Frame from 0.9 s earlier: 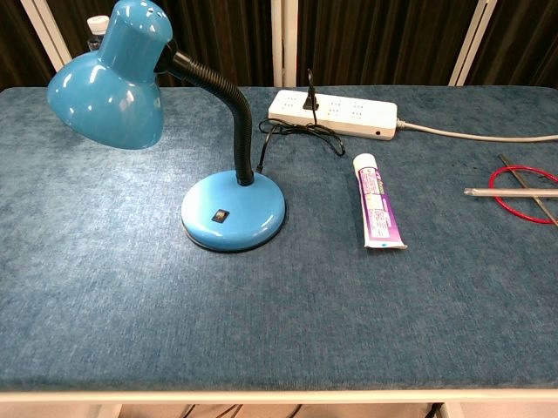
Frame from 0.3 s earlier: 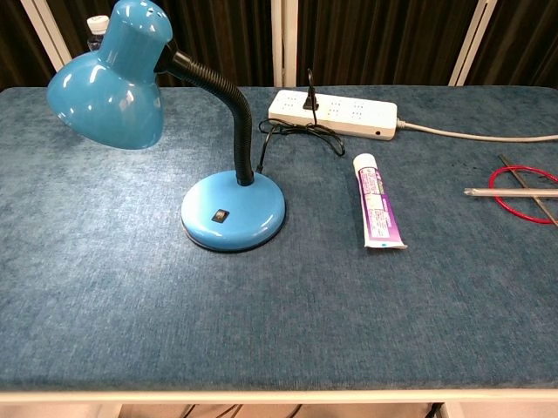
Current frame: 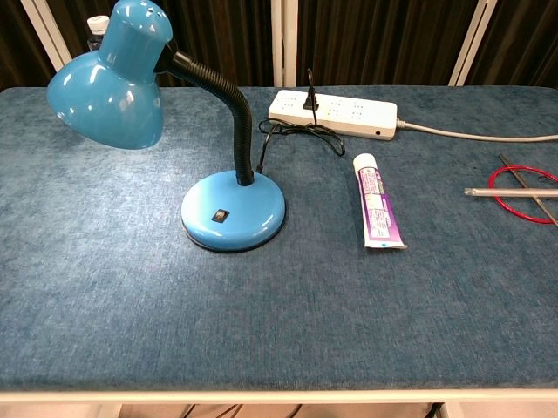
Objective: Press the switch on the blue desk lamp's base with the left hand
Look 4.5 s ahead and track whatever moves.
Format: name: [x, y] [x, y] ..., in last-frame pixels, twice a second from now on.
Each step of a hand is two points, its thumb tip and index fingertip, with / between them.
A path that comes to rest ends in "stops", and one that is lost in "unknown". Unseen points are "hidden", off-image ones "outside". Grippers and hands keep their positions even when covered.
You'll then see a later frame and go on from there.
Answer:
left robot hand: outside outside [78, 270]/[133, 200] [133, 262]/[183, 198] [162, 262]/[208, 206] [173, 261]/[217, 207] [179, 261]/[222, 209] [180, 264]/[224, 214] [151, 251]/[194, 197] outside

